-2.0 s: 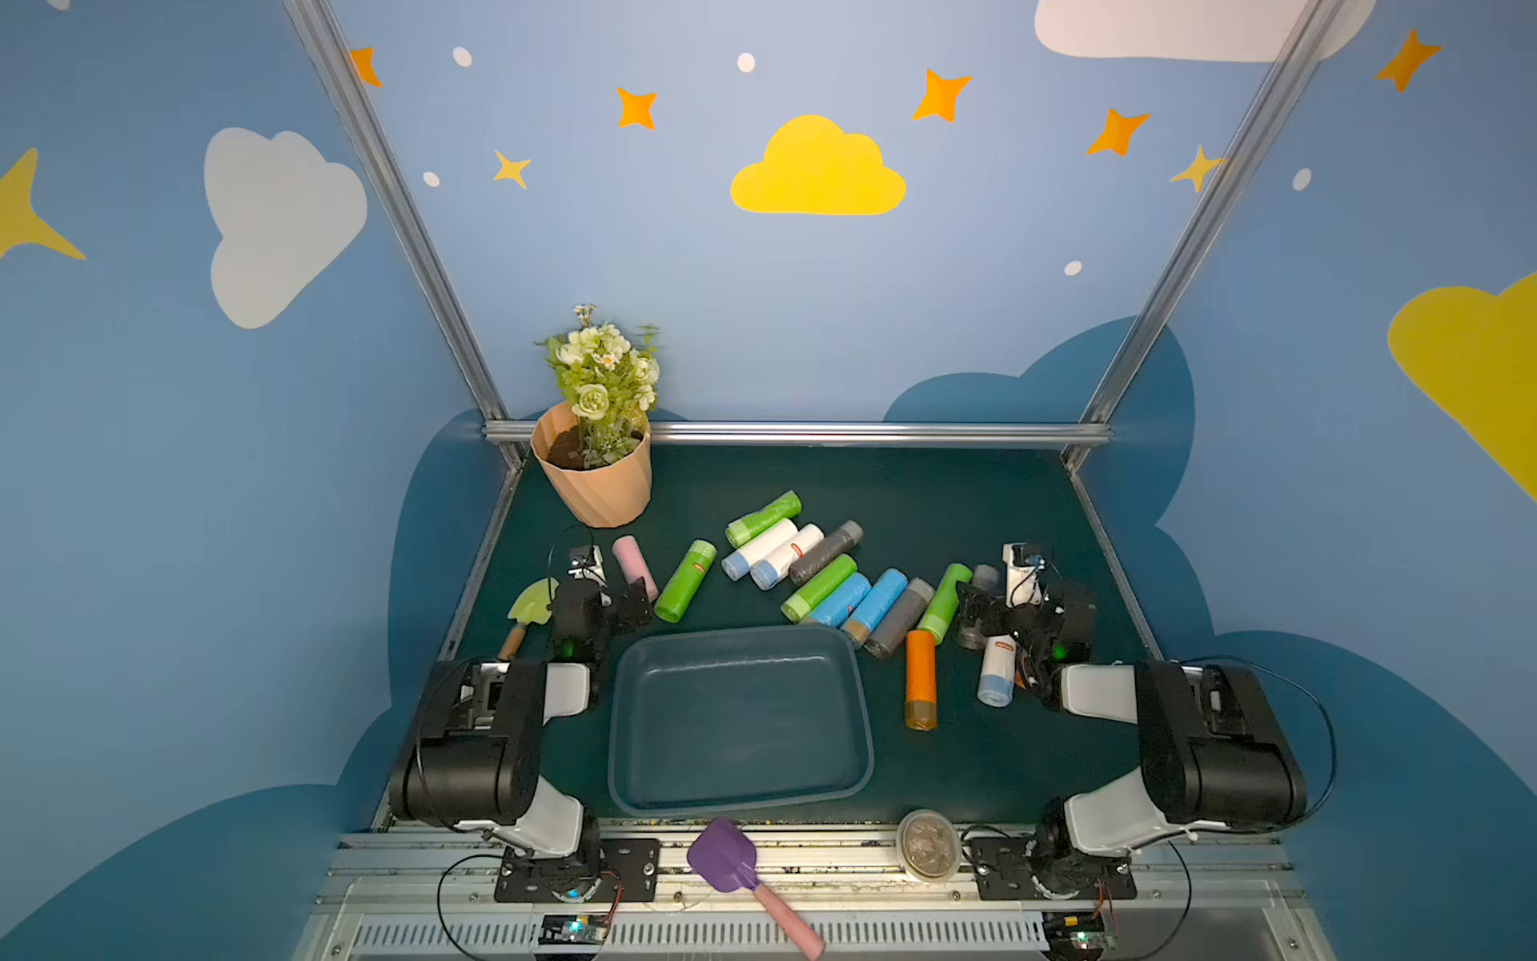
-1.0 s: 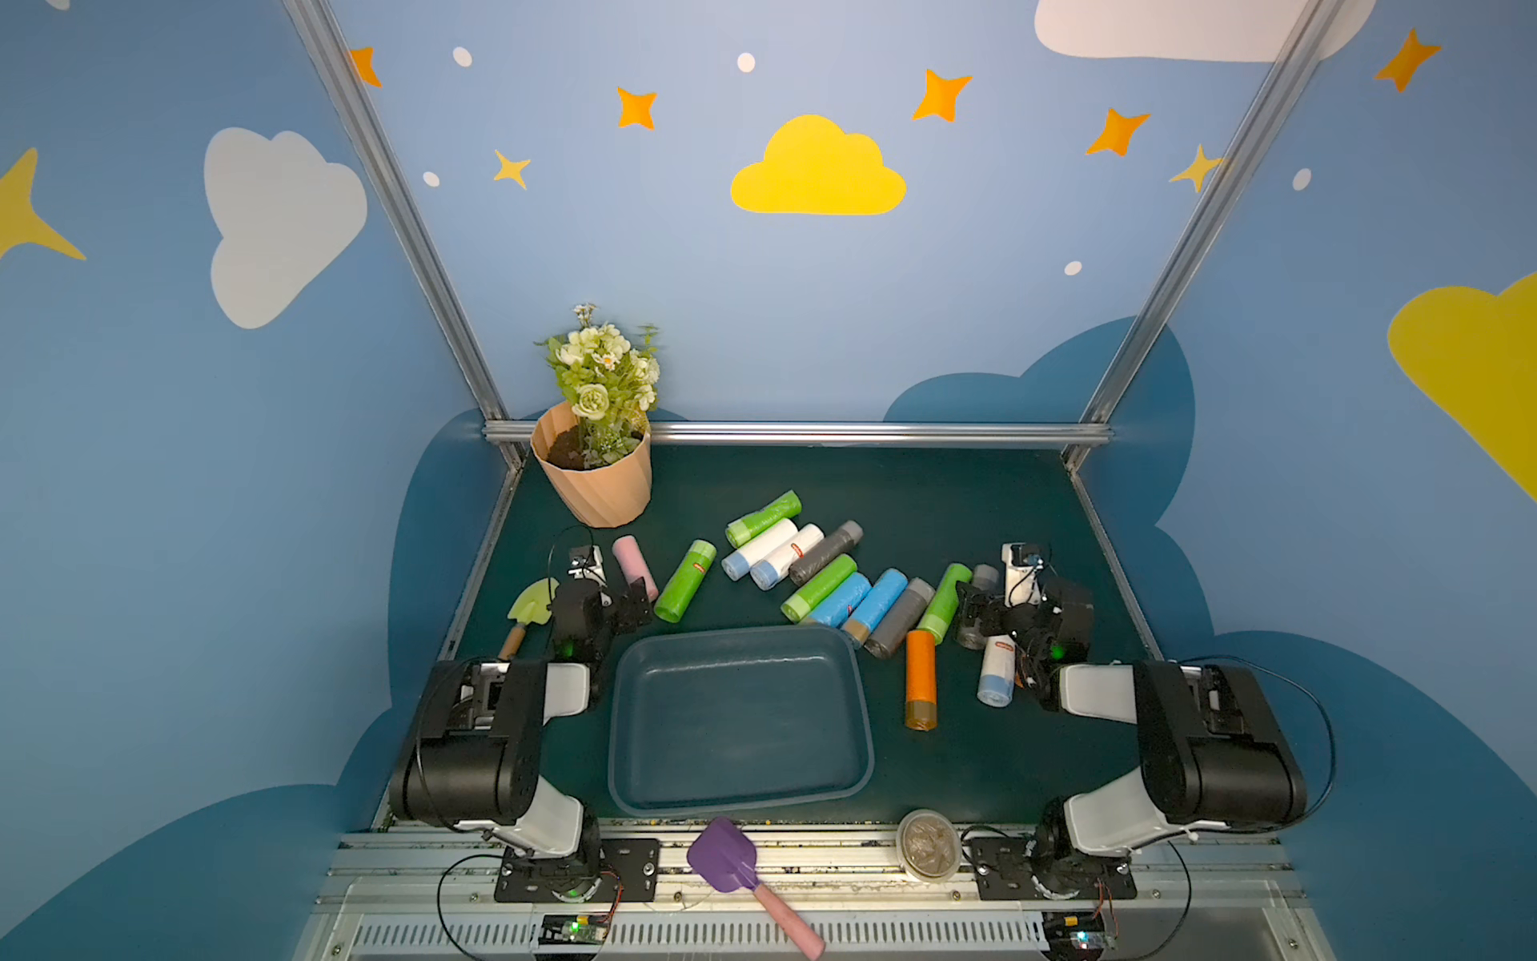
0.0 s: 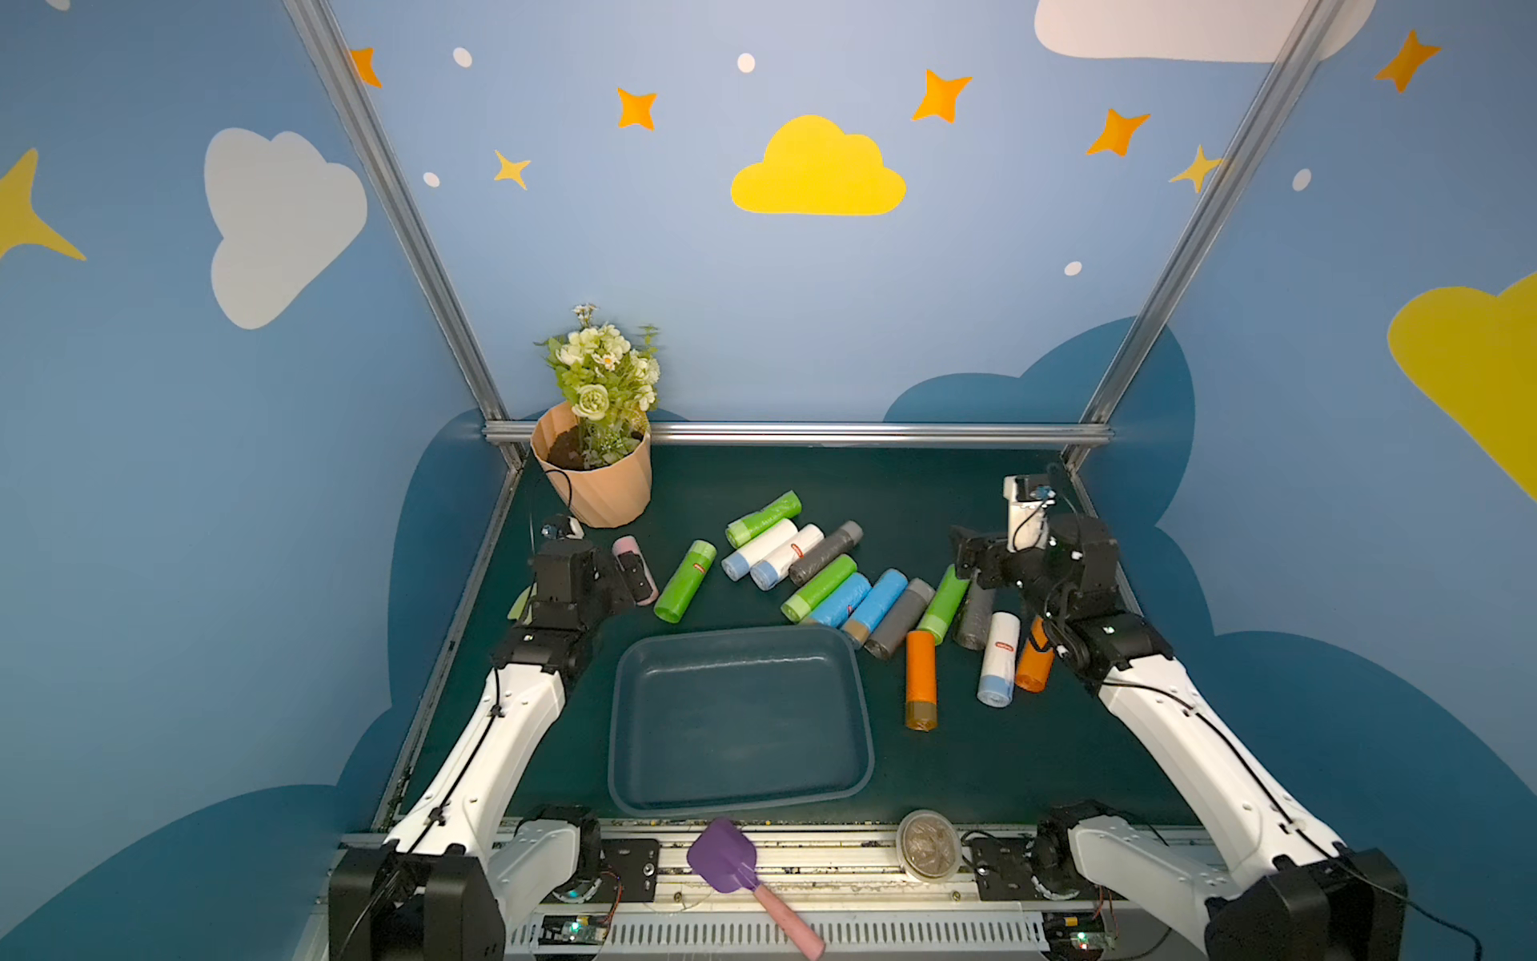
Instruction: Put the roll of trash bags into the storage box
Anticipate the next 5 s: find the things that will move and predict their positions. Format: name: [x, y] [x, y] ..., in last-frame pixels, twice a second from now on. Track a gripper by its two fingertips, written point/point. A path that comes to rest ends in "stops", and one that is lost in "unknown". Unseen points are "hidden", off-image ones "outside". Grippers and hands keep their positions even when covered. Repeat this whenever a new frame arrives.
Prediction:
pink trash bag roll: [634, 569] [634, 569] [634, 569] [634, 569] [634, 569] [632, 569] [610, 569] [622, 612] [648, 676] [655, 702] [656, 711]
robot's left gripper: [584, 582]/[639, 565] [605, 579]/[643, 564] [609, 587]/[642, 574] [619, 574]/[647, 563] [624, 575]/[648, 566] [622, 574]/[637, 568] [595, 567]/[611, 561] [612, 620]/[628, 614] [647, 676]/[663, 672] [649, 713]/[665, 711] [646, 718]/[663, 716]
robot's right gripper: [947, 531]/[1004, 523] [821, 628]/[868, 605] [787, 649]/[830, 627] [779, 651]/[821, 628] [777, 658]/[818, 634] [780, 653]/[821, 628] [804, 657]/[846, 631] [812, 678]/[853, 654] [805, 703]/[844, 674] [789, 726]/[827, 690] [785, 731]/[823, 696]

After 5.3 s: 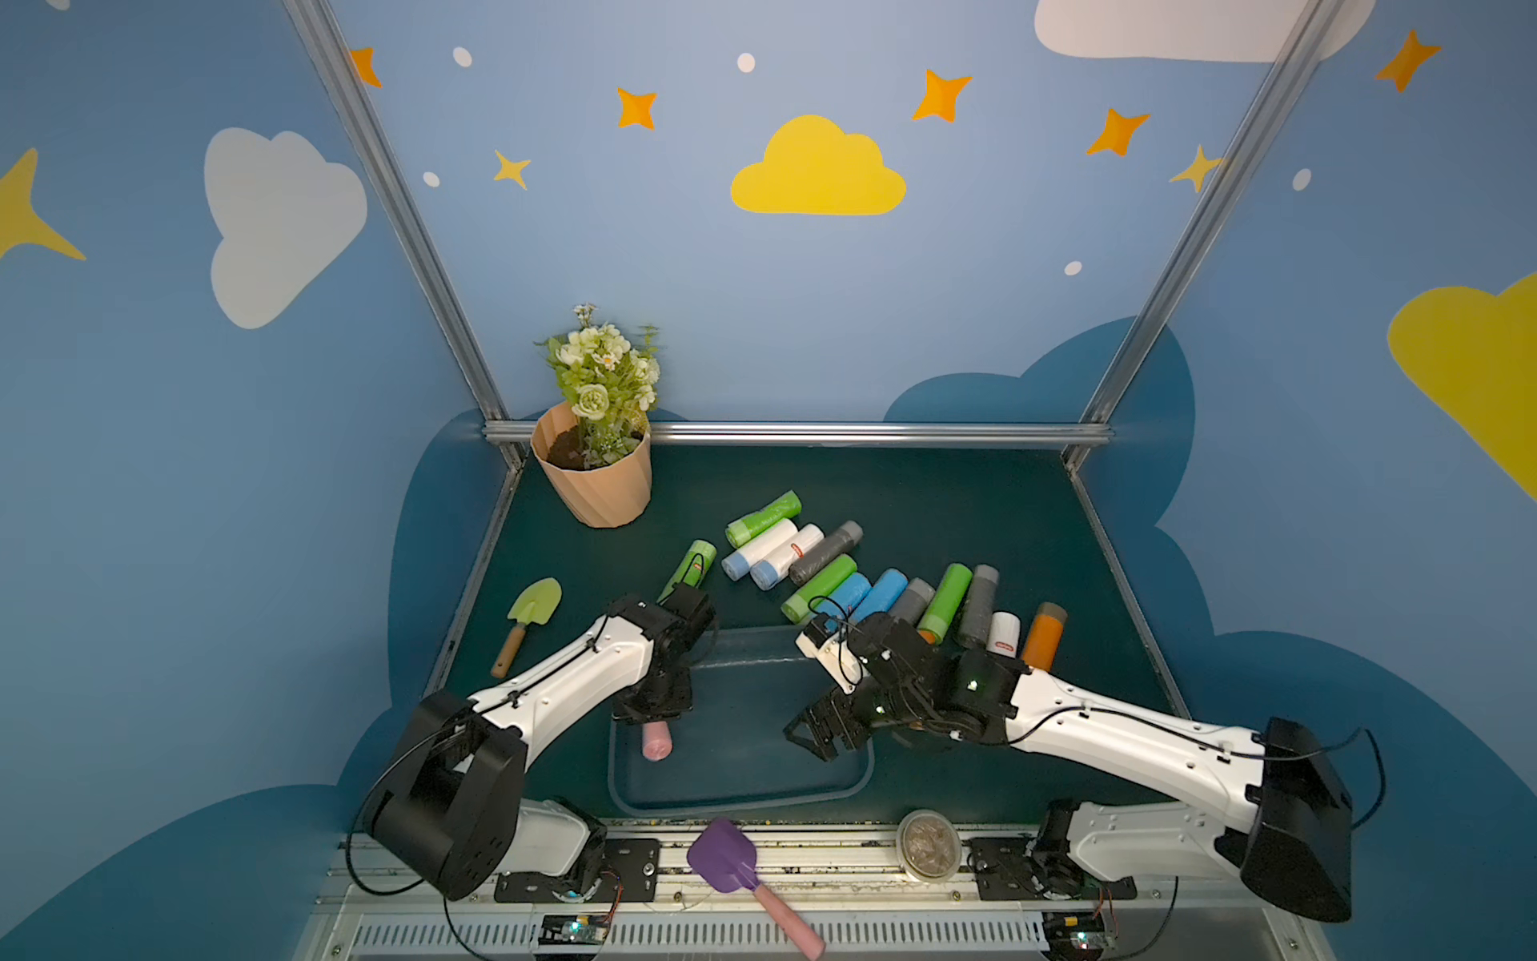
robot's left gripper: [647, 718]/[664, 717] [646, 719]/[664, 719] [644, 723]/[662, 725] [642, 723]/[661, 726] [639, 722]/[663, 726] [639, 721]/[665, 725] [641, 716]/[668, 719] [648, 702]/[680, 705] [648, 633]/[686, 637] [667, 572]/[702, 581] [674, 572]/[704, 583]
robot's right gripper: [787, 733]/[825, 698] [797, 736]/[837, 703] [798, 736]/[838, 702] [800, 737]/[842, 703] [800, 736]/[842, 702] [800, 735]/[842, 702] [801, 730]/[843, 697] [813, 717]/[857, 688] [814, 687]/[857, 664] [808, 675]/[849, 656] [813, 666]/[853, 650]

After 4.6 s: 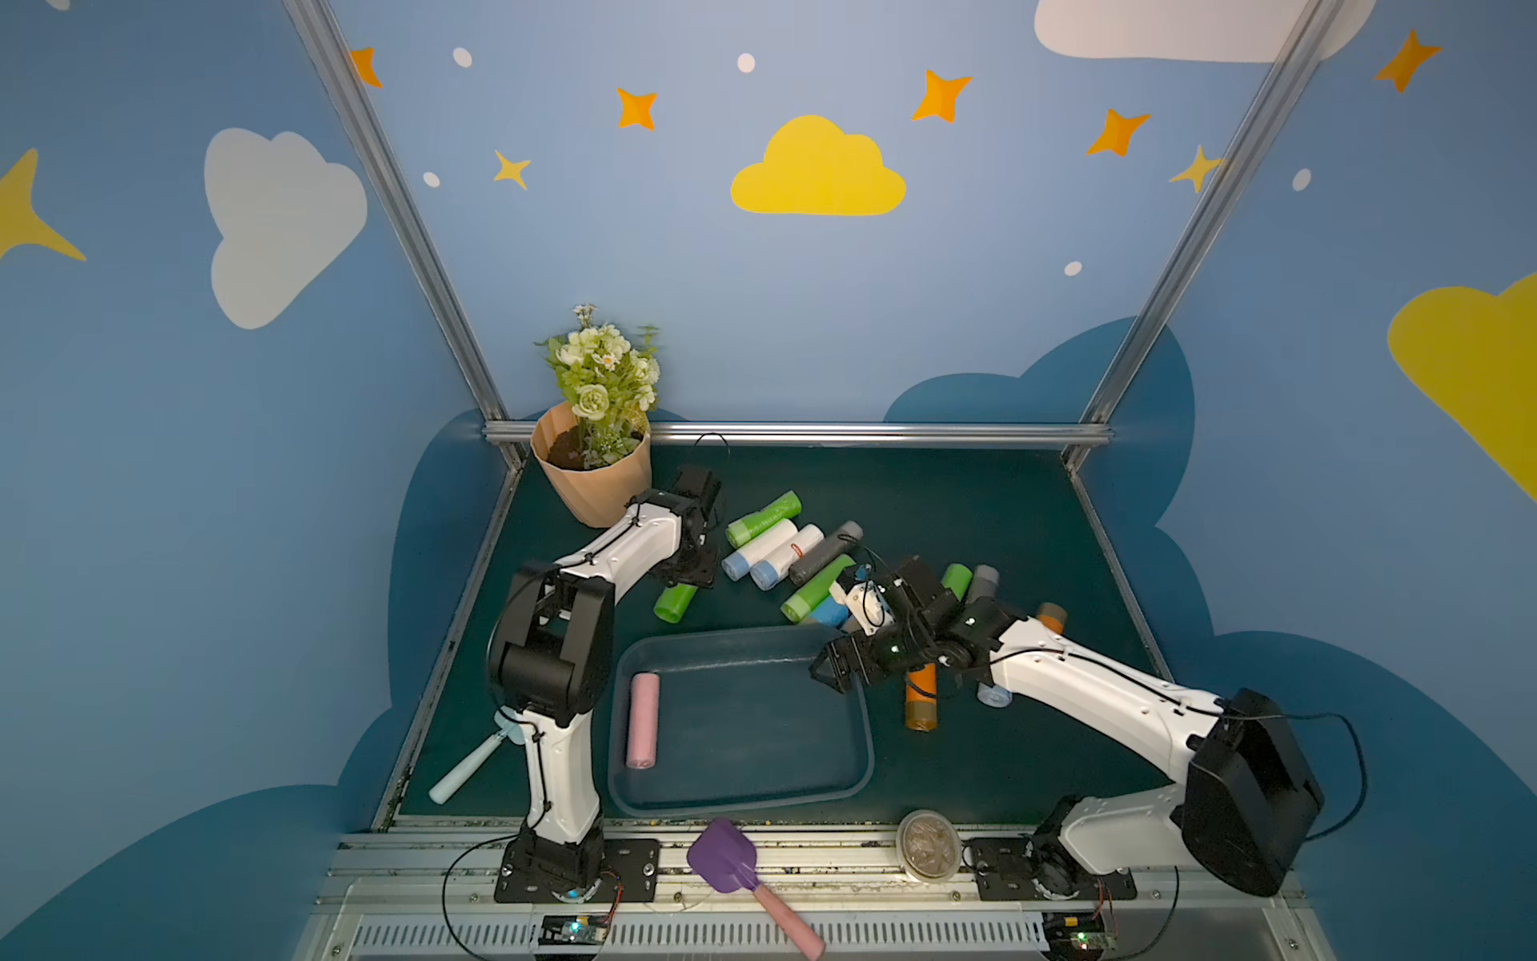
green trash bag roll: [684, 581] [682, 581] [681, 576] [678, 558] [681, 588] [686, 640] [684, 690] [677, 711] stops
robot's left gripper: [672, 569]/[705, 579] [673, 573]/[700, 583] [673, 569]/[690, 575] [667, 543]/[685, 546] [675, 580]/[695, 580] [682, 632]/[703, 630] [678, 685]/[700, 682] [668, 707]/[690, 704] stops
robot's right gripper: [812, 671]/[853, 653] [811, 669]/[851, 652] [805, 646]/[842, 630] [806, 638]/[843, 624] [827, 649]/[866, 632] [819, 692]/[857, 664] [809, 700]/[848, 670] [804, 704]/[843, 674] stops

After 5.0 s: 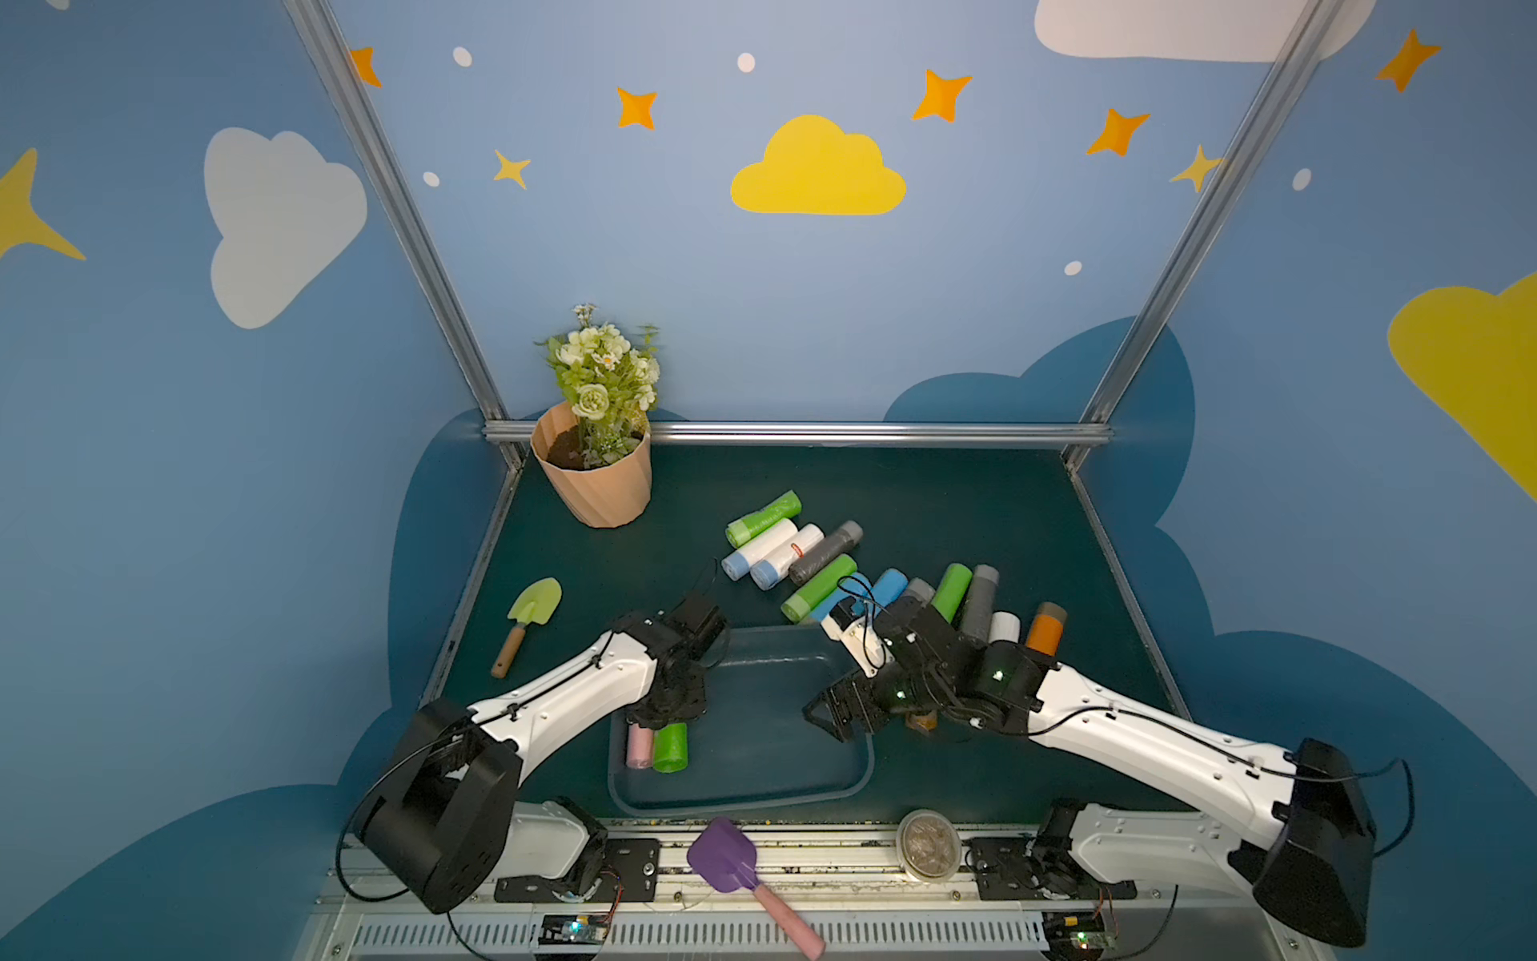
robot's left gripper: [663, 715]/[685, 714] [664, 715]/[687, 714] [663, 714]/[687, 713] [662, 714]/[689, 714] [661, 714]/[691, 714] [660, 711]/[693, 711] [661, 698]/[695, 698] [675, 652]/[711, 655] [707, 568]/[740, 576] [735, 512]/[765, 524] [737, 503]/[763, 516]
robot's right gripper: [805, 714]/[845, 684] [805, 713]/[845, 684] [809, 713]/[849, 684] [806, 717]/[846, 688] [804, 717]/[845, 688] [804, 719]/[844, 689] [804, 717]/[845, 688] [822, 686]/[866, 666] [836, 662]/[881, 648] [827, 658]/[870, 643] [824, 647]/[867, 634]

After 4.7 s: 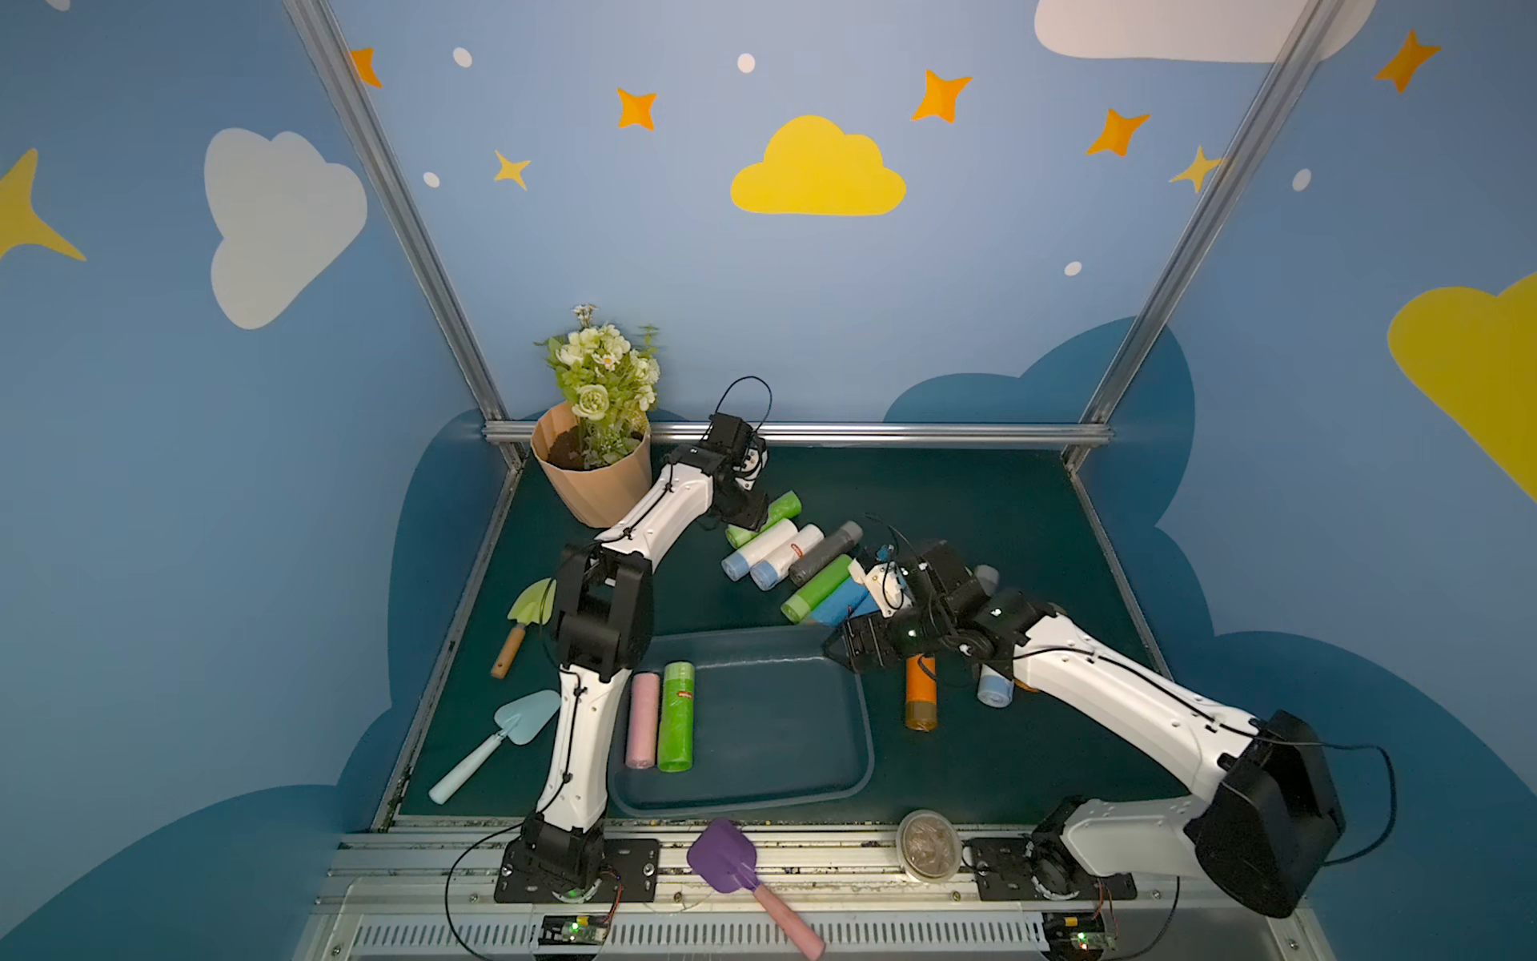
light green trash bag roll: [764, 519] [764, 519] [764, 519] [758, 519] [726, 519] [716, 512] [713, 544] [712, 604] [713, 665] [709, 687] [705, 699]
robot's left gripper: [735, 506]/[763, 518] [737, 513]/[763, 526] [743, 513]/[768, 525] [743, 519]/[762, 527] [712, 523]/[727, 526] [706, 510]/[720, 513] [708, 549]/[725, 550] [697, 630]/[716, 628] [706, 689]/[725, 686] [699, 705]/[718, 702] [692, 715]/[712, 711]
robot's right gripper: [824, 648]/[866, 633] [822, 649]/[863, 637] [821, 648]/[862, 636] [821, 648]/[861, 637] [818, 650]/[858, 638] [818, 648]/[856, 636] [816, 671]/[855, 652] [814, 689]/[854, 668] [815, 704]/[855, 680] [812, 722]/[851, 698] [811, 722]/[850, 697]

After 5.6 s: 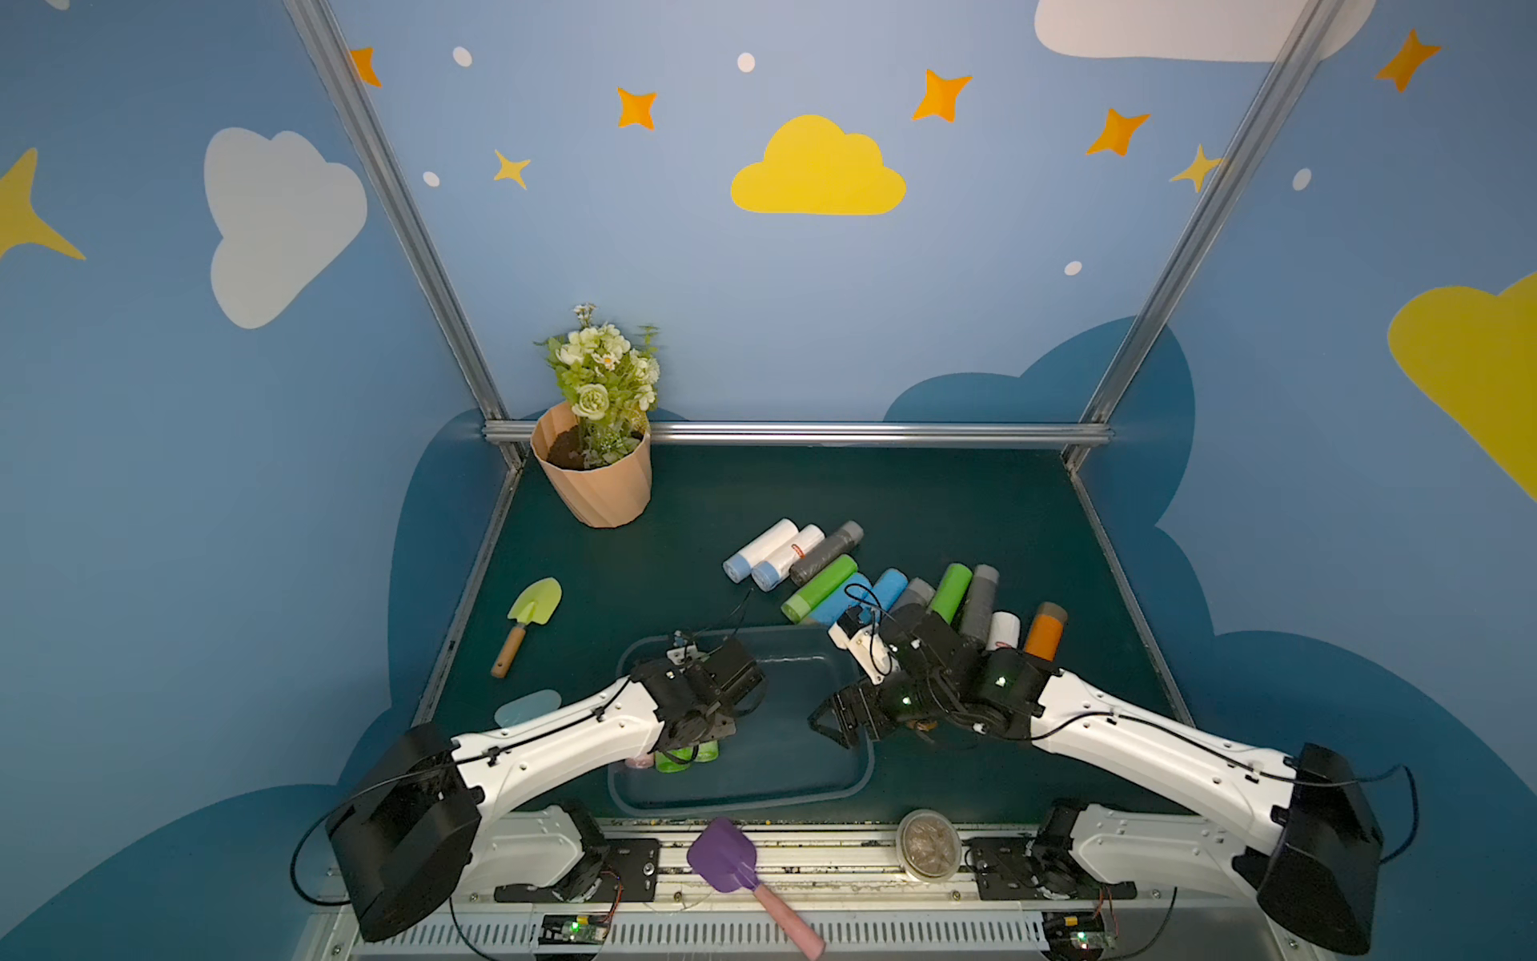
robot's left gripper: [693, 721]/[712, 718] [693, 723]/[712, 720] [694, 726]/[715, 723] [694, 726]/[716, 723] [693, 727]/[720, 724] [689, 717]/[719, 715] [696, 681]/[728, 682] [704, 590]/[738, 592] [732, 543]/[764, 549] [745, 538]/[775, 547] [748, 538]/[775, 546]
robot's right gripper: [811, 722]/[850, 697] [810, 724]/[850, 699] [810, 725]/[850, 700] [810, 725]/[850, 700] [809, 725]/[849, 701] [809, 725]/[849, 701] [807, 723]/[847, 698] [814, 683]/[856, 666] [828, 659]/[869, 648] stops

